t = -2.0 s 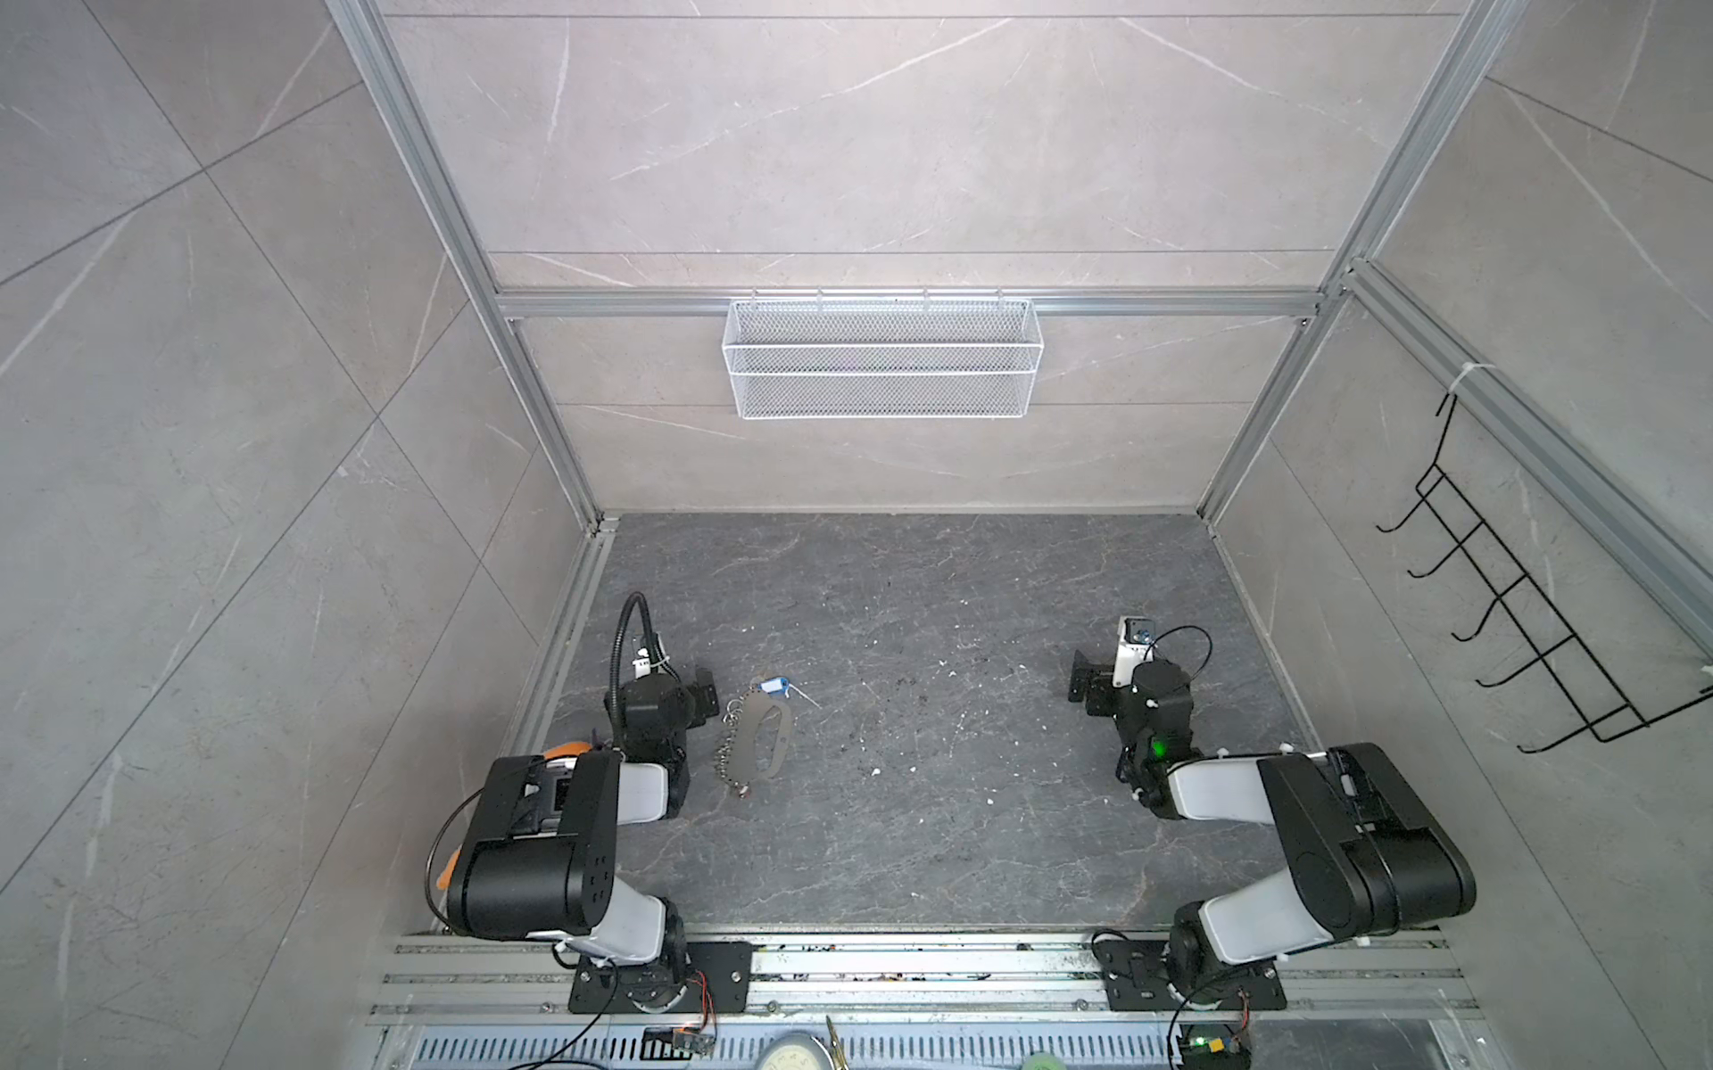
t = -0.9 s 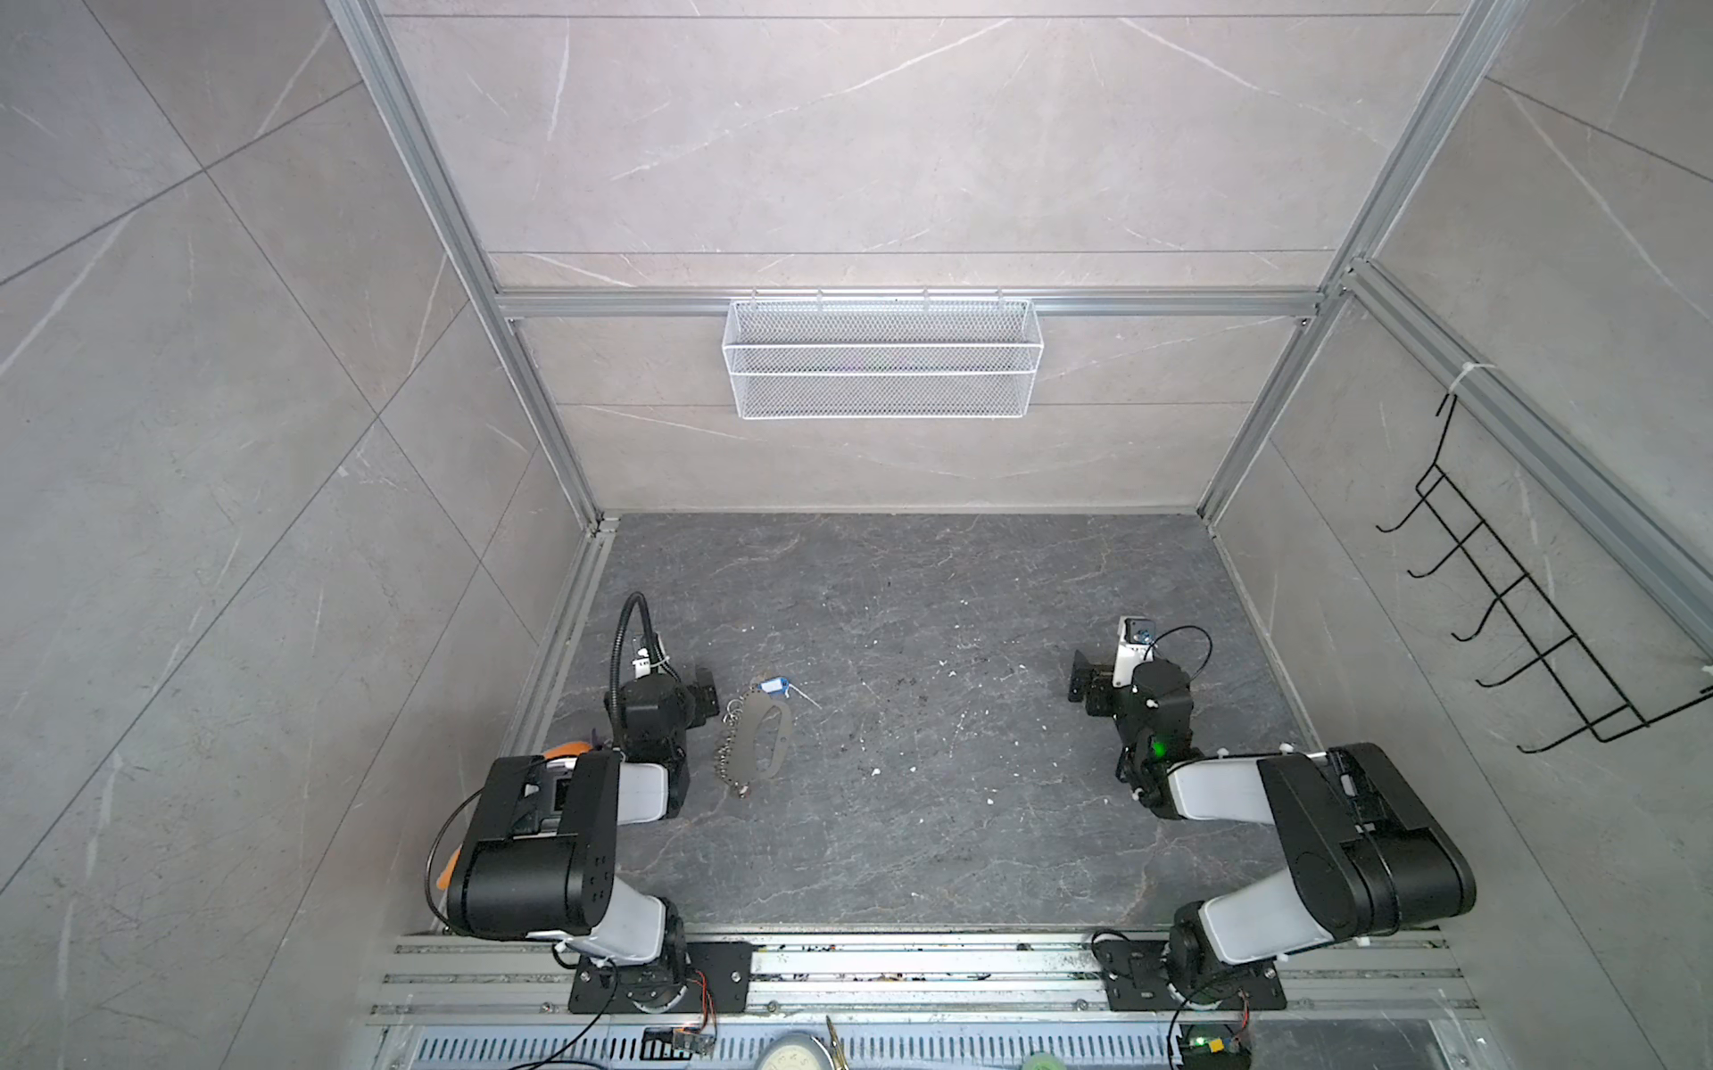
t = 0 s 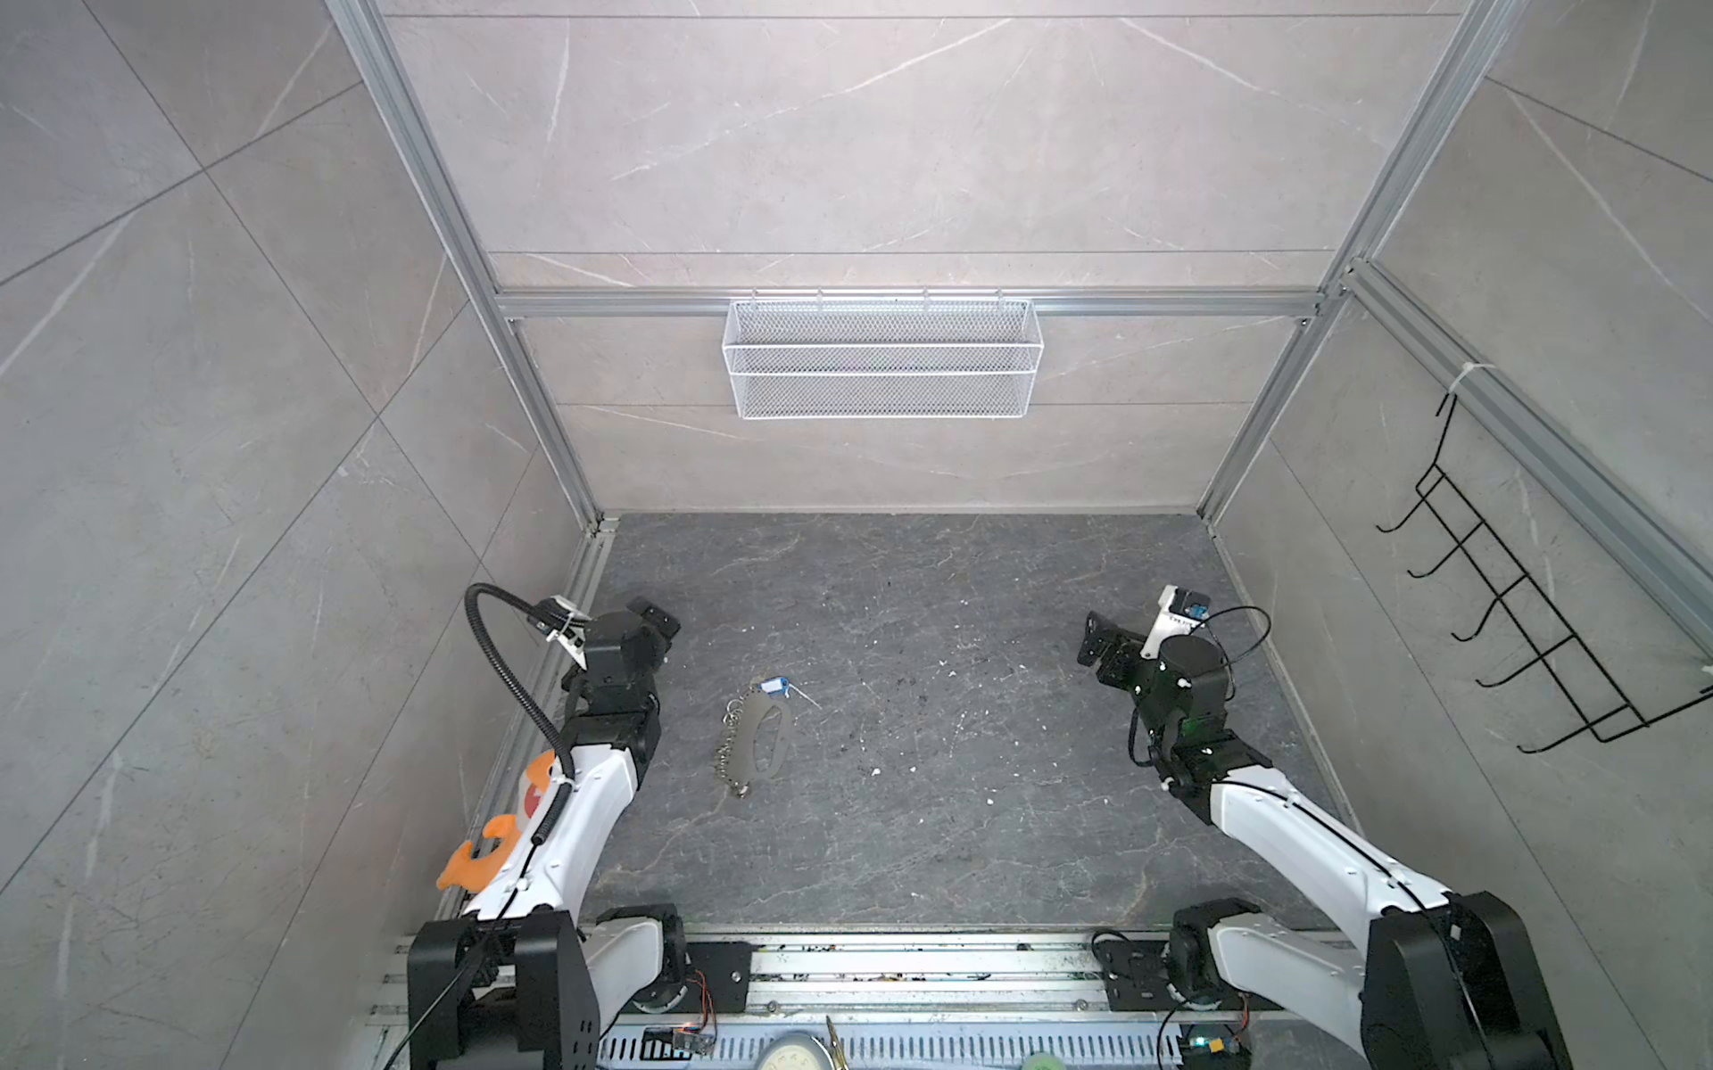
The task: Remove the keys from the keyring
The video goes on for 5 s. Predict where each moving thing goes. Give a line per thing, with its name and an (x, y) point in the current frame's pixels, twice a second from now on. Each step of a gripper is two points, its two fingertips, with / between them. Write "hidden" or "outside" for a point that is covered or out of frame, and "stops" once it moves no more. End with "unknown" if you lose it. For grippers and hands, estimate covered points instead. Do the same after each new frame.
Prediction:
metal keyring plate with red and blue keys: (752, 736) (752, 736) (752, 736) (752, 736) (752, 736) (752, 736) (752, 736) (762, 729) (813, 744) (887, 760) (928, 767)
robot's left gripper: (596, 653)/(642, 600) (639, 647)/(669, 609) (672, 695)/(703, 656) (656, 709)/(690, 667) (637, 718)/(674, 677) (632, 725)/(673, 682) (629, 726)/(672, 683) (629, 725)/(672, 682) (670, 706)/(705, 670) (785, 690)/(806, 680) (880, 706)/(890, 710)
robot's right gripper: (1091, 617)/(1151, 636) (1088, 626)/(1138, 660) (966, 691)/(1002, 694) (778, 787)/(808, 759) (714, 781)/(734, 762) (724, 783)/(738, 770) (730, 785)/(738, 778) (749, 777)/(749, 777) (834, 730)/(834, 730) (893, 727)/(894, 727) (928, 723)/(928, 723)

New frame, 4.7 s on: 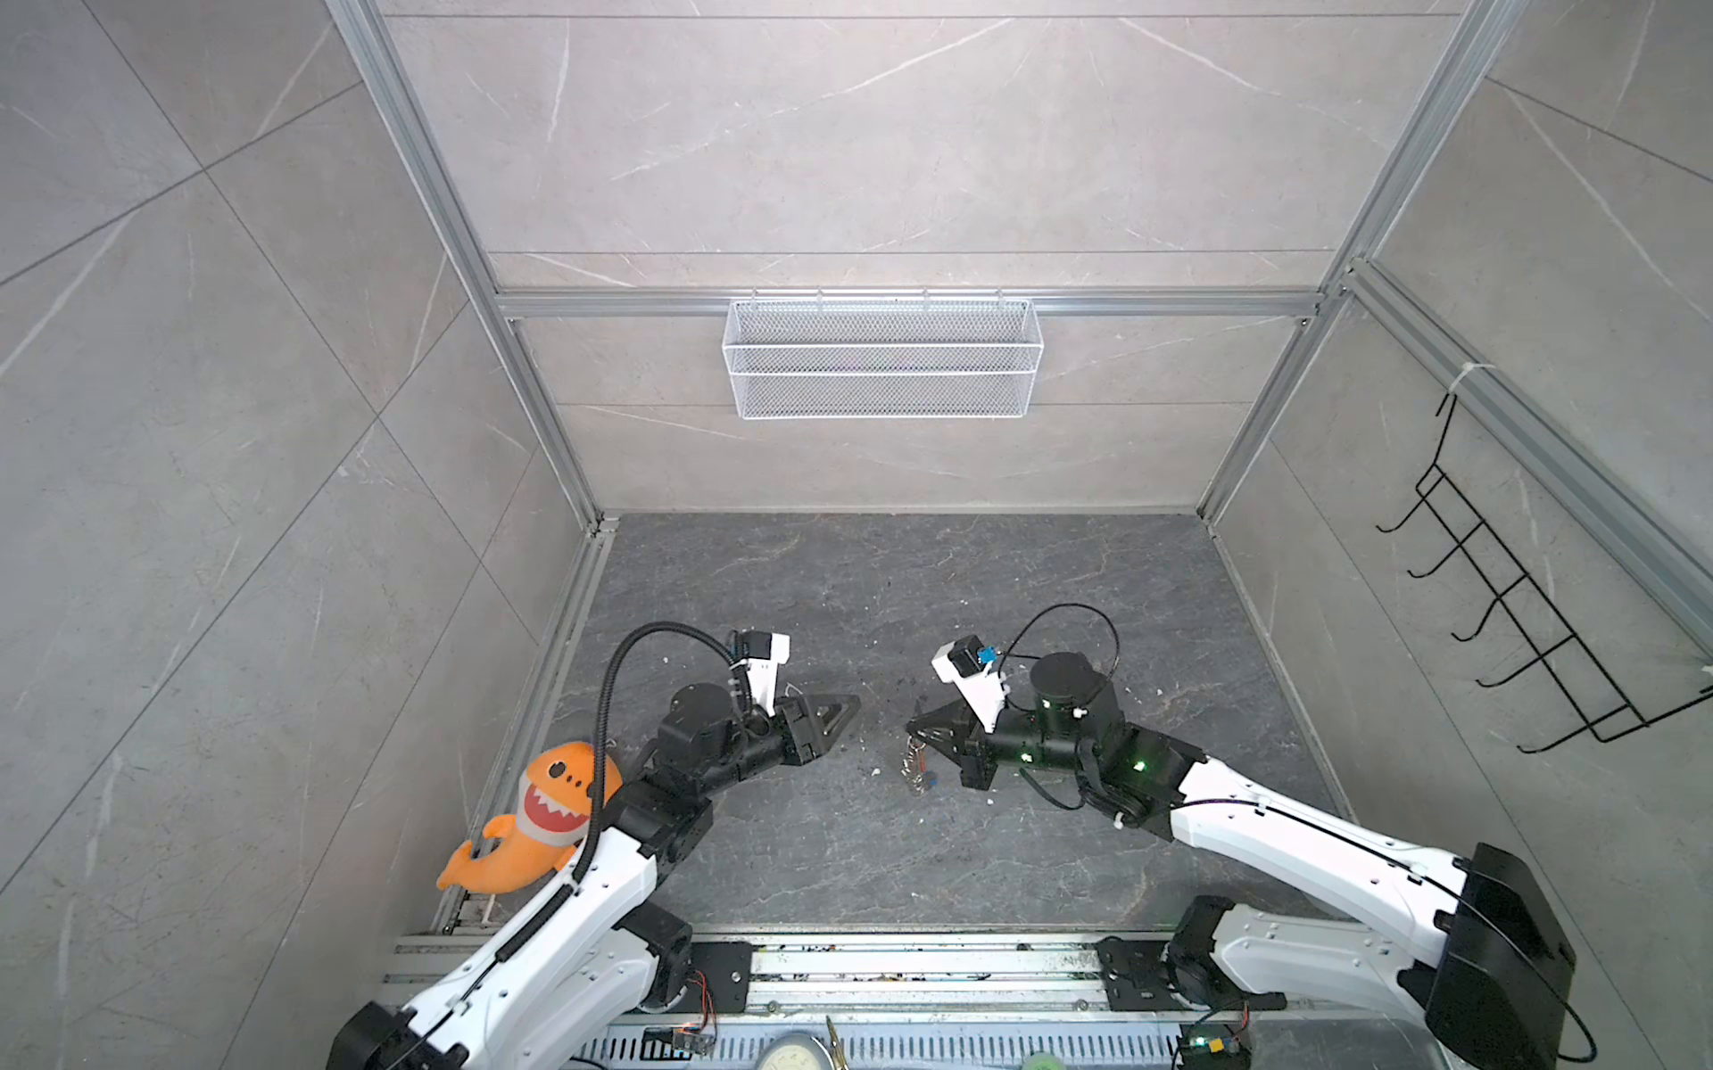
metal keyring plate with red and blue keys: (915, 762) (937, 770) (921, 768) (934, 768) (934, 766) (942, 767) (933, 766) (929, 761) (935, 758) (937, 744) (950, 754)
robot's left gripper: (839, 703)/(856, 701) (910, 712)/(914, 718) (932, 728)/(933, 732) (932, 725)/(933, 728) (931, 721)/(931, 725) stops
robot's right gripper: (909, 728)/(909, 728) (936, 720)/(936, 720) (937, 717)/(937, 717) (940, 715)/(940, 715) (941, 713)/(941, 713) (941, 715)/(941, 715) (939, 710)/(939, 710) (937, 708)/(937, 708) stops

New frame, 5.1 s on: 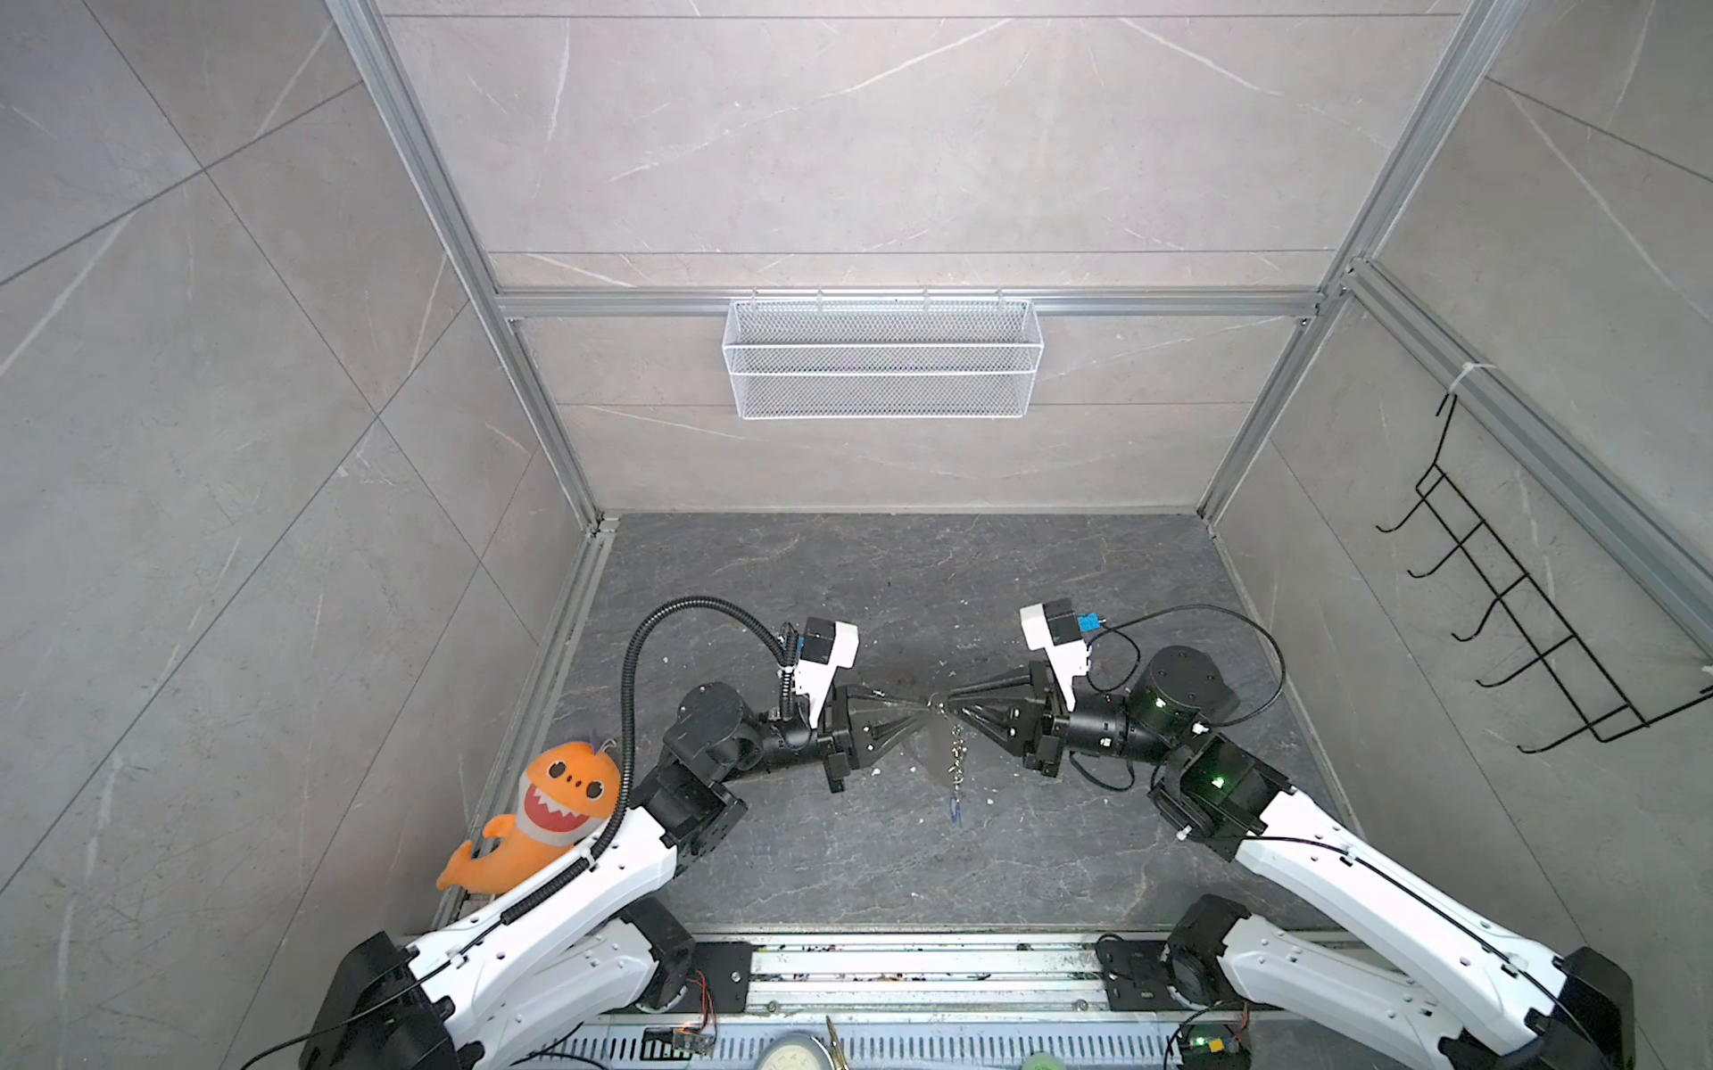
robot's left gripper: (929, 713)/(929, 714) (932, 733)/(932, 734) (934, 749)/(934, 750) (933, 745)/(933, 746) (894, 683)/(910, 722) (914, 683)/(926, 705) (929, 691)/(935, 710) (936, 693)/(940, 706) (936, 700)/(937, 701) (934, 712)/(935, 713) (934, 721)/(934, 722)
robot's right gripper: (948, 705)/(948, 698) (948, 728)/(948, 706) (942, 744)/(938, 724) (946, 732)/(946, 732) (955, 698)/(955, 698) (956, 689)/(956, 689) (956, 686)/(956, 686) (949, 690)/(949, 690) (947, 694)/(948, 690) (989, 692)/(998, 674) (954, 727)/(962, 705)

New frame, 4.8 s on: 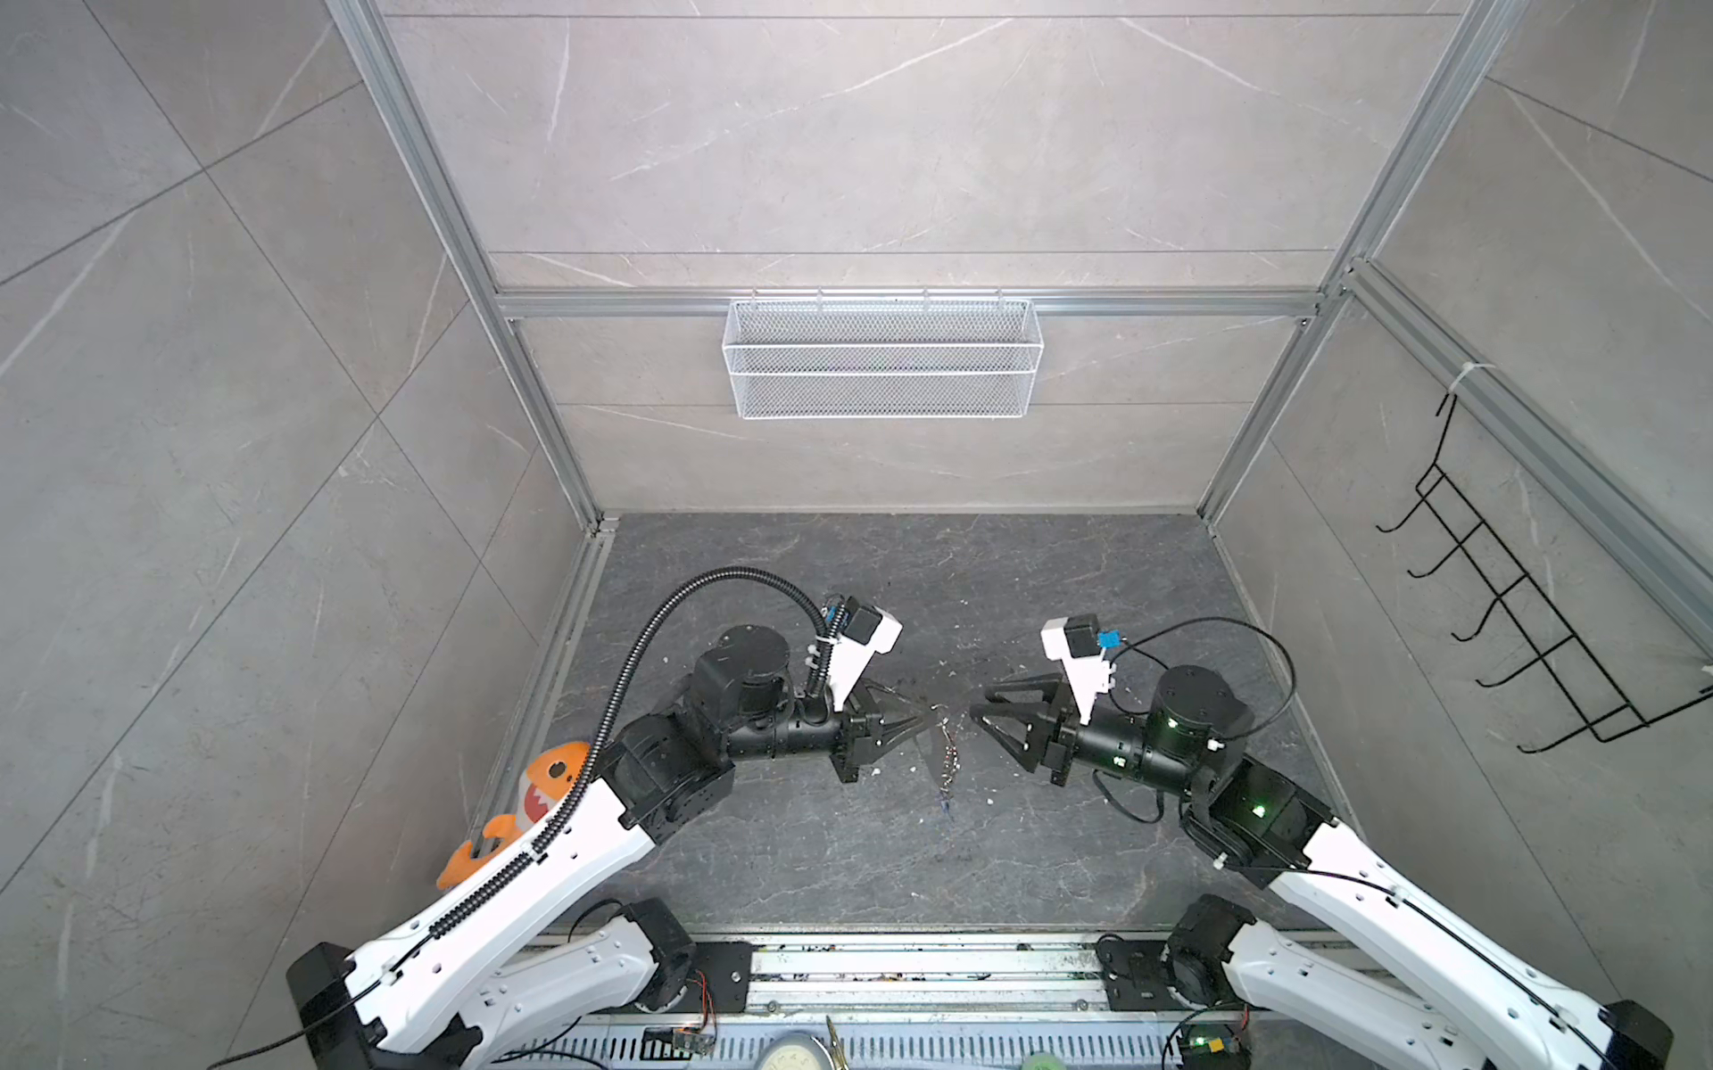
metal keyring plate with red and blue keys: (945, 754) (934, 789) (932, 791) (932, 791) (933, 786) (928, 776) (931, 754) (933, 740) (932, 746) (936, 734) (924, 750)
robot's left gripper: (933, 719)/(934, 719) (929, 742)/(930, 742) (932, 751)/(933, 752) (931, 751)/(931, 752) (931, 748)/(931, 749) (927, 732)/(933, 741) (888, 707)/(899, 722) (919, 693)/(923, 704) (933, 708)/(934, 711) (913, 692)/(920, 708) (920, 695)/(926, 710)
robot's right gripper: (971, 711)/(983, 692) (950, 746)/(952, 724) (943, 744)/(943, 728) (940, 742)/(940, 733) (938, 744)/(937, 739) (932, 735)/(932, 735) (945, 692)/(945, 692) (945, 681)/(945, 681) (938, 685)/(938, 685) (943, 690)/(943, 690) (933, 699)/(933, 699)

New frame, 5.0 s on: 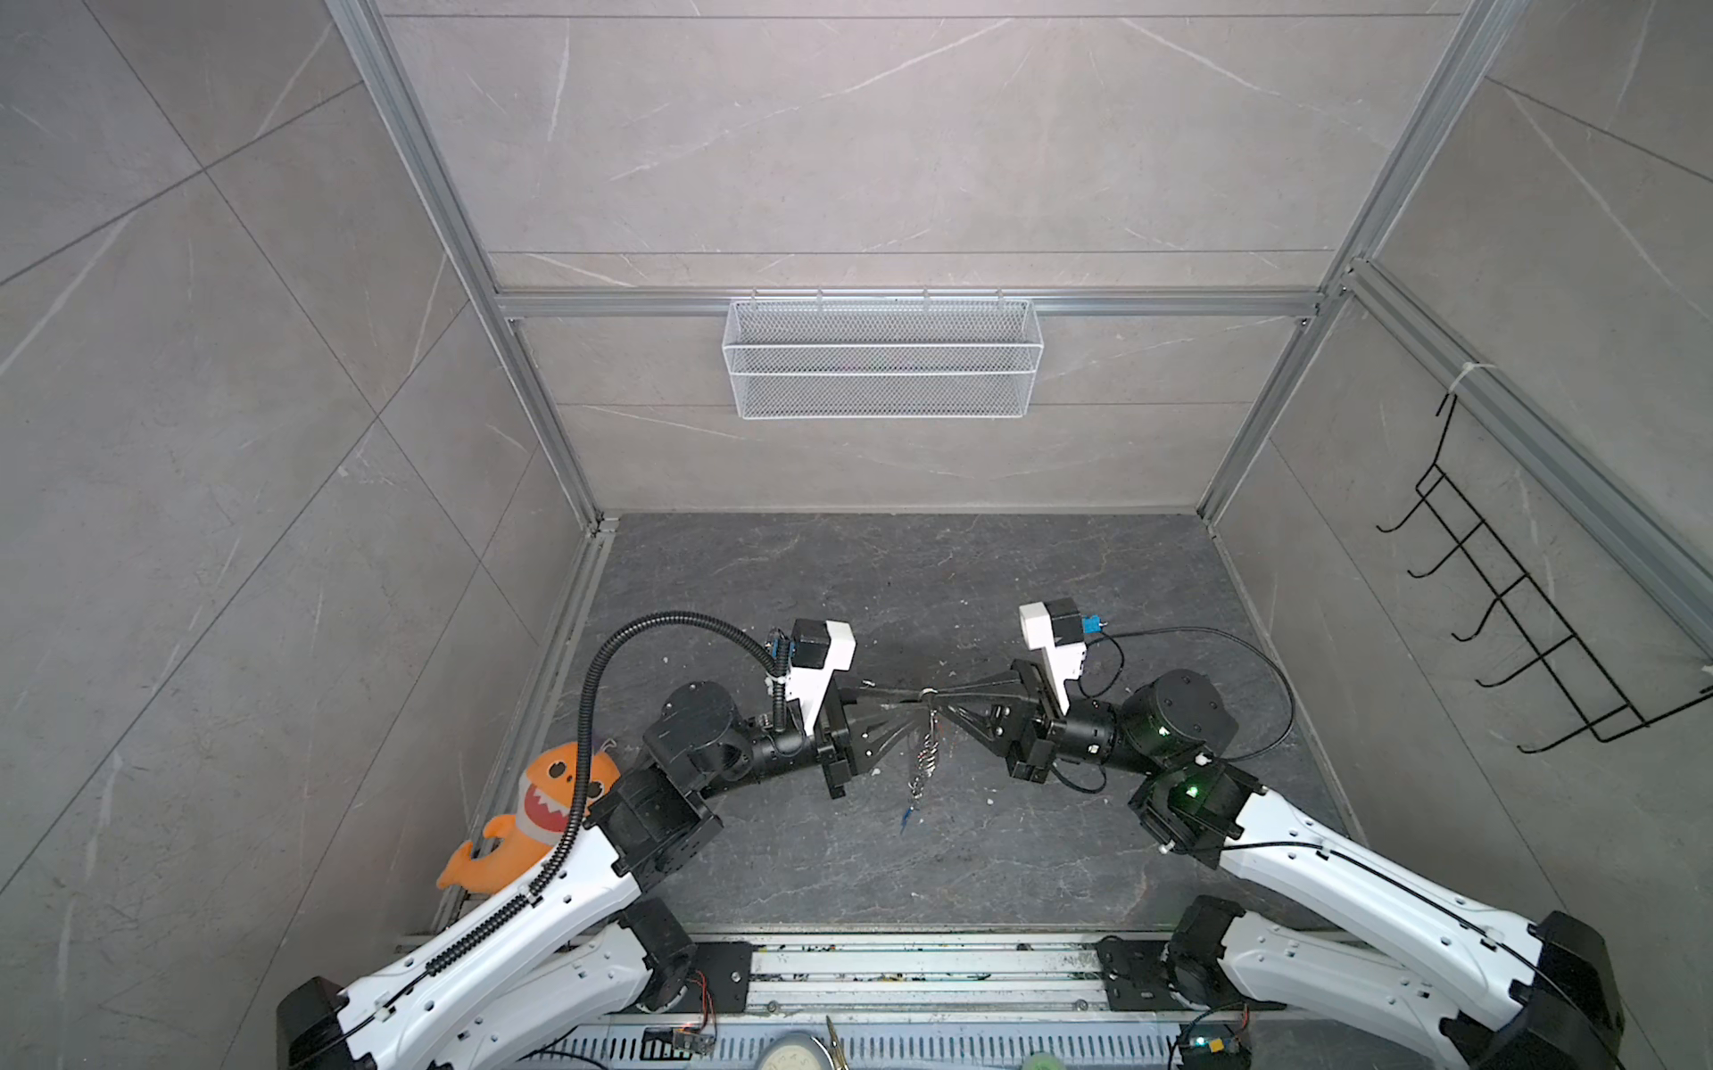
metal keyring plate with red and blue keys: (923, 752) (928, 762) (926, 760) (922, 758) (910, 751) (903, 752) (917, 771) (910, 758) (917, 773) (924, 791) (923, 808)
robot's left gripper: (920, 696)/(925, 709) (925, 704)/(925, 705) (917, 713)/(917, 714) (920, 719)/(921, 720) (921, 721)/(921, 722) (924, 727)/(924, 728) (921, 736)/(921, 737) (919, 743)/(919, 744) (922, 764)/(922, 765) stops
robot's right gripper: (933, 699)/(933, 699) (931, 698)/(931, 698) (953, 730)/(954, 708) (933, 757)/(938, 733) (925, 749)/(931, 724) (918, 747)/(923, 729) (931, 742)/(932, 739) (941, 739)/(941, 738) (945, 748)/(946, 747) (940, 765)/(940, 764) (931, 771)/(931, 770)

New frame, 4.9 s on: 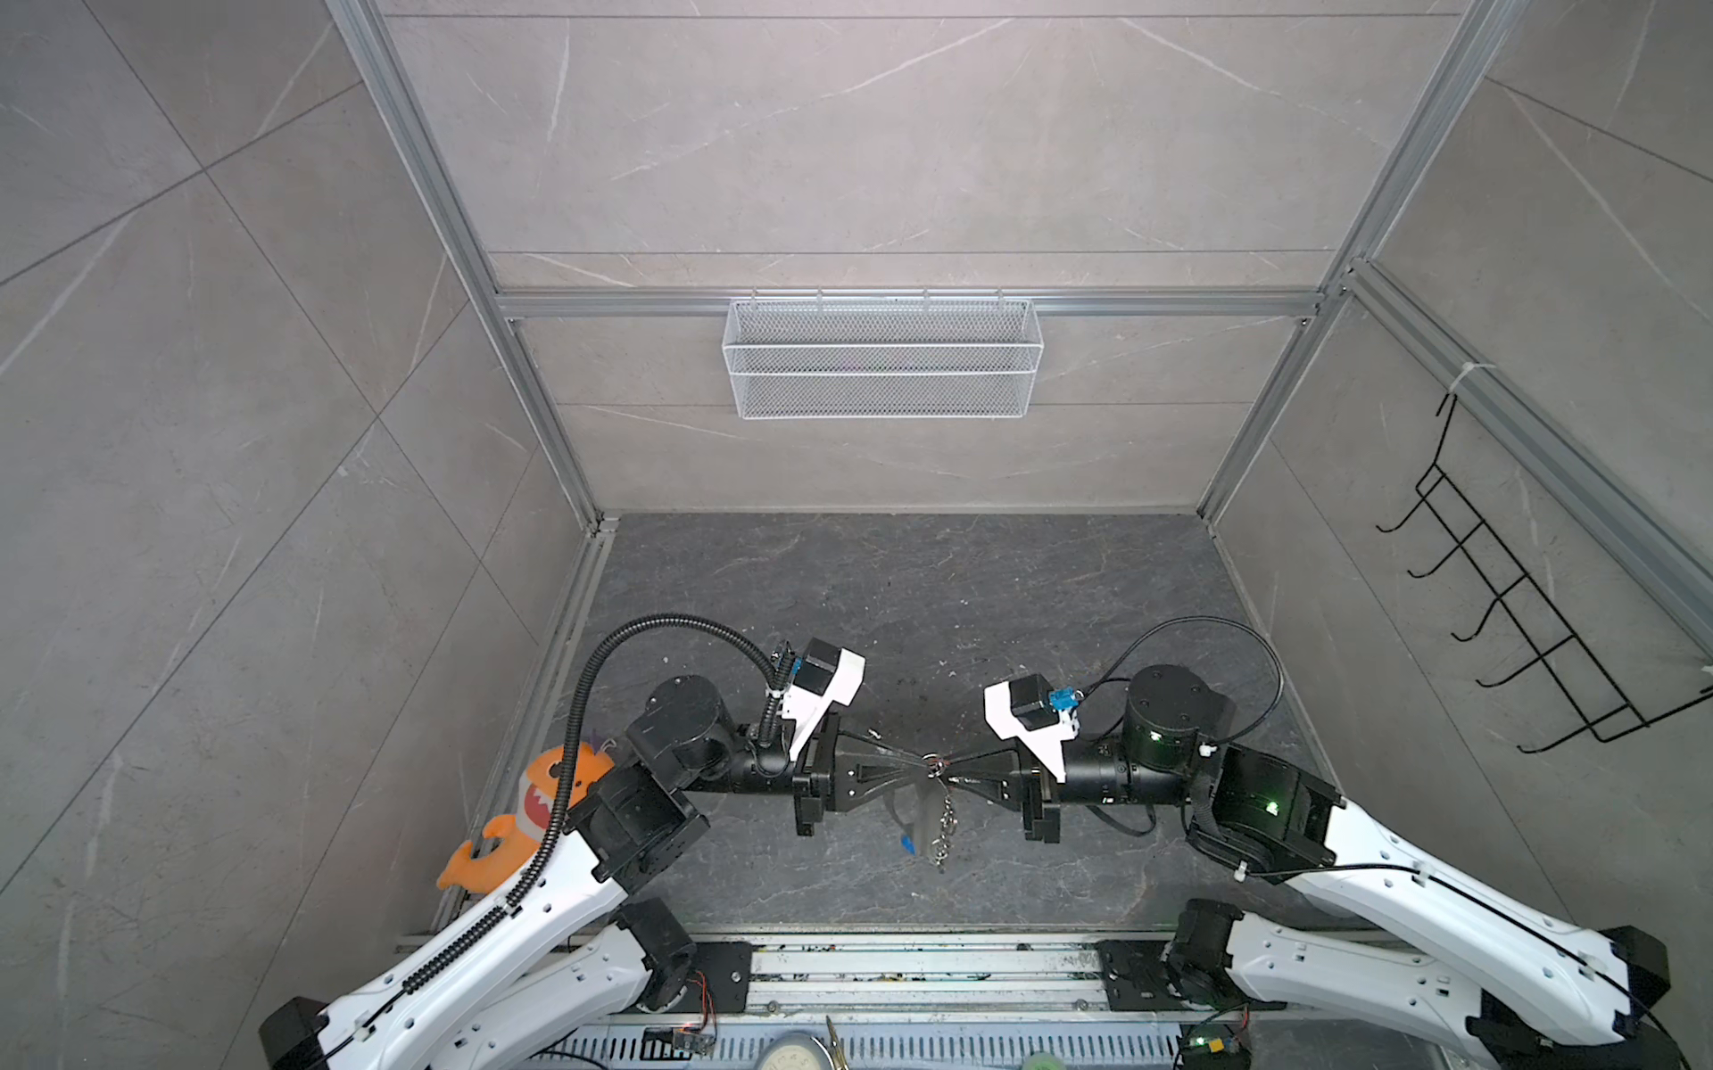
robot's left gripper: (926, 772)/(926, 773) (921, 755)/(921, 756) (916, 762)/(916, 763) (913, 766)/(913, 767) (906, 767)/(906, 768) (900, 758)/(900, 760) (899, 744)/(902, 766) (892, 735)/(900, 766) (910, 753)/(916, 771) stops
robot's right gripper: (933, 771)/(933, 770) (921, 765)/(921, 765) (940, 780)/(945, 745) (932, 763)/(934, 730) (922, 766)/(921, 746) (912, 767)/(911, 759) (911, 758)/(911, 758) (927, 754)/(927, 754) (929, 763)/(929, 763) (924, 765)/(924, 765) (921, 766)/(924, 751)

